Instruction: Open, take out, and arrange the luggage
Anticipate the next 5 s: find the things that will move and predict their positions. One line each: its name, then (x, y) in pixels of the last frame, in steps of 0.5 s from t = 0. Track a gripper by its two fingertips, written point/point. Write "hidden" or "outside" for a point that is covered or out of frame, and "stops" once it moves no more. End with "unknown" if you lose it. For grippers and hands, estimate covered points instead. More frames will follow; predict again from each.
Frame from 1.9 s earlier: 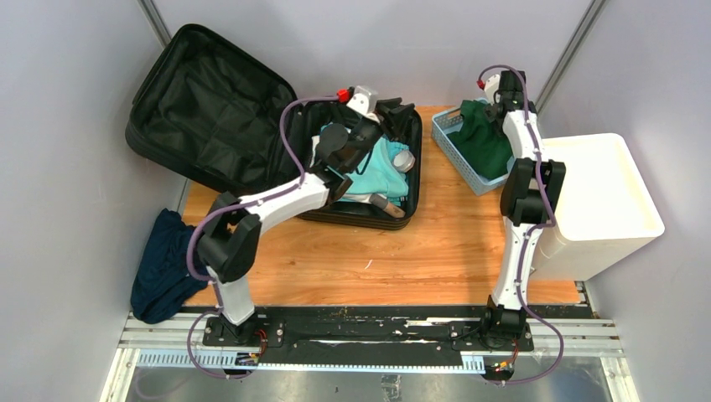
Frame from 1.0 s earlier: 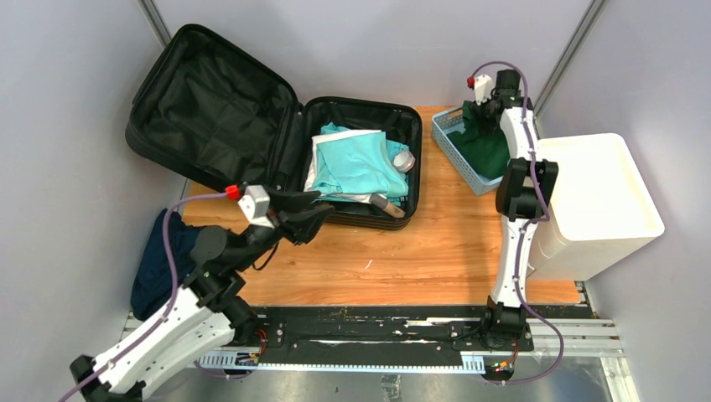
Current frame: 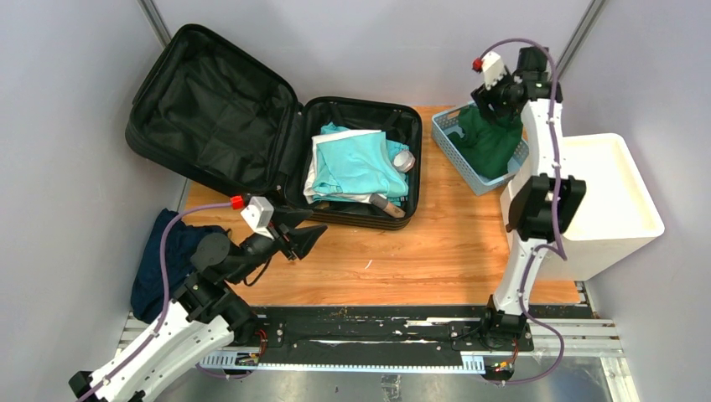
robot's left gripper: (314, 210)/(327, 224) (311, 213)/(325, 227) (315, 213)/(328, 227) (316, 213)/(329, 227) (315, 213)/(328, 228) (315, 214)/(328, 228) (315, 214)/(328, 229) (316, 198)/(342, 217) (311, 168)/(336, 173) (312, 158)/(337, 164) (316, 157)/(339, 162)
robot's right gripper: (481, 115)/(497, 101) (471, 158)/(484, 148) (474, 160)/(474, 160) (460, 153)/(460, 153) (463, 151)/(469, 149) (487, 125)/(488, 125) (496, 158)/(497, 158) (424, 148)/(433, 133) (382, 157)/(389, 145) (375, 146)/(386, 137) (374, 145)/(378, 142)

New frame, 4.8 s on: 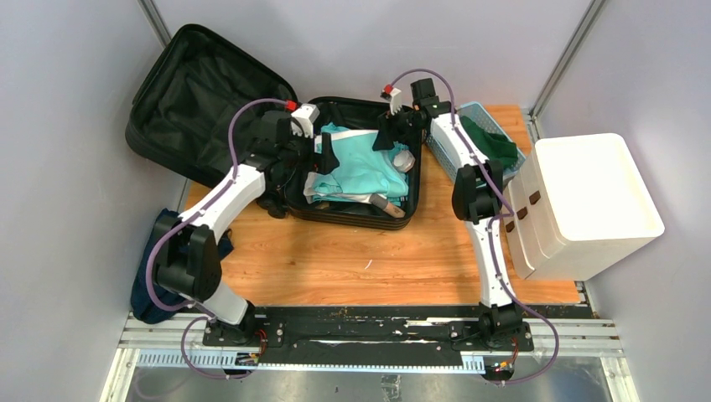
turquoise garment: (359, 164) (359, 164) (359, 165) (359, 166) (359, 168) (359, 167) (362, 160) (369, 149) (371, 151) stops
robot's left gripper: (315, 157)/(338, 163) (317, 144)/(339, 150) (312, 142)/(332, 149) (323, 138)/(339, 140) (321, 148)/(336, 148) (326, 149)/(330, 149) (332, 135)/(332, 135) (358, 112)/(358, 112) (388, 89)/(388, 89) (367, 103)/(367, 103) (350, 143)/(350, 143)
robot's right gripper: (373, 148)/(383, 141) (375, 148)/(375, 148) (378, 141)/(378, 141) (378, 148)/(378, 148) (382, 145)/(382, 145) (381, 146)/(381, 146) (384, 145)/(384, 145) (407, 116)/(407, 116) (424, 103)/(424, 103) (416, 118)/(416, 118) (397, 139)/(398, 139)

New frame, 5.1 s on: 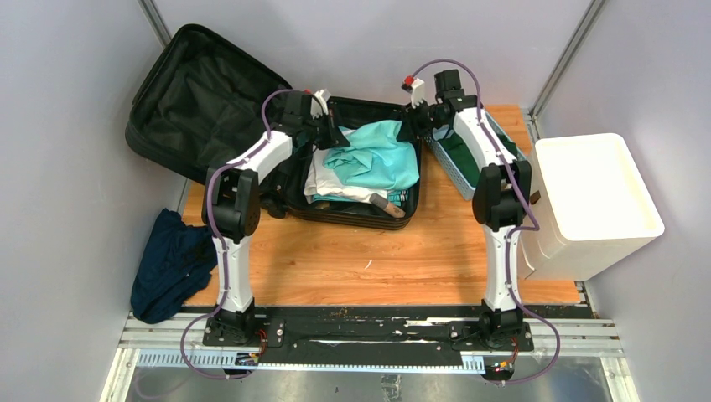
turquoise garment: (374, 157) (374, 155) (371, 152) (373, 147) (373, 149) (369, 161) (367, 163) (366, 162) (370, 166) stops
robot's left gripper: (349, 144)/(349, 144) (349, 140)/(349, 140) (352, 124)/(352, 124) (355, 116)/(355, 116) (365, 108)/(365, 108) (360, 130)/(360, 130) (341, 163)/(343, 160) (322, 162)/(338, 152) (328, 191)/(345, 176) (337, 191)/(352, 173) (339, 186)/(353, 168)
robot's right gripper: (397, 140)/(402, 136) (395, 143)/(399, 123) (375, 192)/(371, 173) (376, 188)/(375, 181) (374, 175)/(374, 175) (377, 194)/(377, 194) (377, 198)/(377, 198) (376, 199)/(376, 196) (360, 165)/(362, 152) (352, 172)/(355, 167) (341, 164)/(341, 164)

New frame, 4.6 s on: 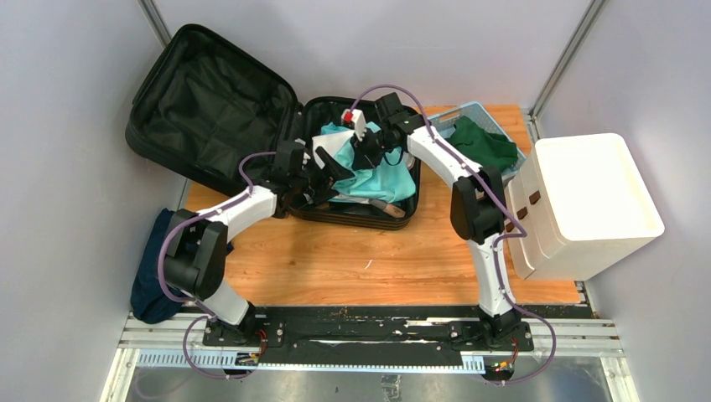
turquoise garment: (372, 170) (372, 171) (372, 172) (372, 171) (372, 167) (372, 166) (371, 165) (373, 138) (414, 103) (462, 121) (476, 143)
robot's left gripper: (338, 192)/(353, 174) (340, 185)/(354, 167) (342, 187)/(356, 170) (343, 182)/(357, 164) (346, 179)/(359, 159) (349, 174)/(355, 164) (352, 168)/(352, 167) (361, 123)/(361, 123) (408, 64)/(409, 64) (462, 103)/(462, 102) (465, 118)/(465, 118)
robot's right gripper: (352, 169)/(353, 168) (339, 163)/(339, 163) (333, 167)/(336, 167) (340, 150)/(342, 150) (360, 148)/(360, 148) (353, 175)/(353, 175) (392, 147)/(392, 147) (428, 127)/(429, 126) (494, 93)/(495, 92) (513, 100)/(514, 99) (508, 110)/(509, 109)

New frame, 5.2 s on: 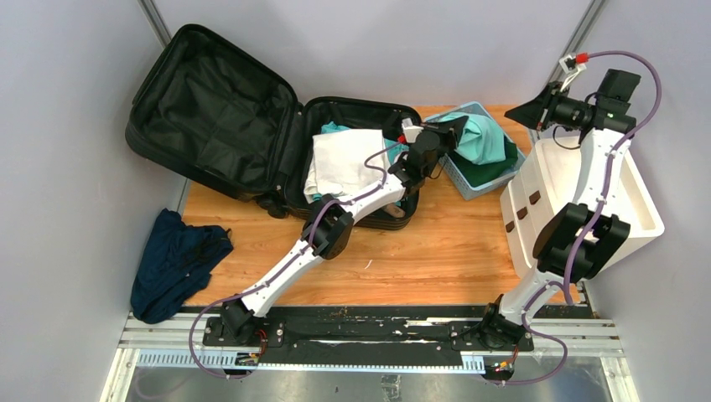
turquoise garment: (477, 139) (473, 142) (469, 146) (465, 148) (464, 148) (467, 147) (471, 150) (473, 153) stops
robot's left gripper: (465, 117)/(465, 117) (461, 149)/(464, 140) (447, 128)/(457, 115) (430, 141)/(444, 131) (361, 118)/(381, 118) (317, 134)/(342, 141) (314, 137)/(339, 146) (319, 134)/(345, 144) (297, 141)/(328, 149) (310, 178)/(334, 176) (316, 166)/(340, 166)
robot's right gripper: (505, 113)/(506, 112) (488, 129)/(490, 128) (475, 143)/(483, 139) (467, 164)/(479, 159) (465, 164)/(466, 164) (492, 147)/(492, 147) (495, 162)/(503, 153) (474, 138)/(482, 131) (472, 163)/(479, 160) (449, 142)/(456, 130) (401, 138)/(408, 130)

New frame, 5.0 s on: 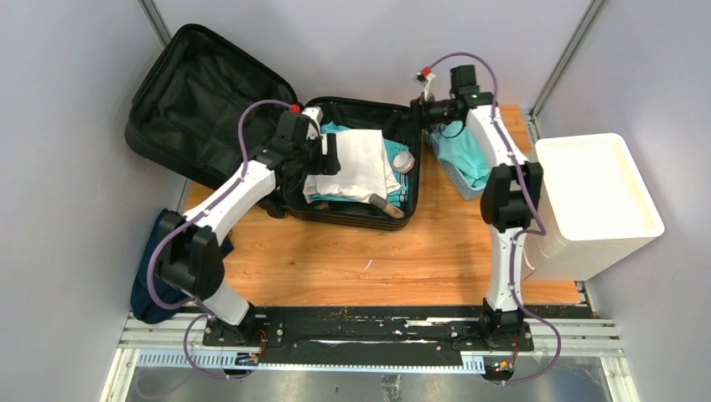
white folded cloth: (351, 165) (351, 165) (352, 165) (353, 161) (373, 141) (382, 144) (418, 133) (444, 129) (458, 133) (461, 133) (471, 135)
robot's left gripper: (314, 166)/(339, 166) (300, 178)/(325, 176) (296, 178)/(324, 175) (296, 177)/(324, 174) (291, 168)/(320, 167) (294, 174)/(322, 173) stops
robot's right gripper: (395, 137)/(403, 130) (374, 133)/(388, 130) (366, 135)/(370, 135) (372, 125)/(372, 125) (387, 99)/(388, 99) (409, 104)/(409, 104) (449, 87)/(449, 87) (489, 86)/(490, 86) (503, 103)/(503, 103) (510, 108)/(510, 108) (521, 110)/(521, 110)

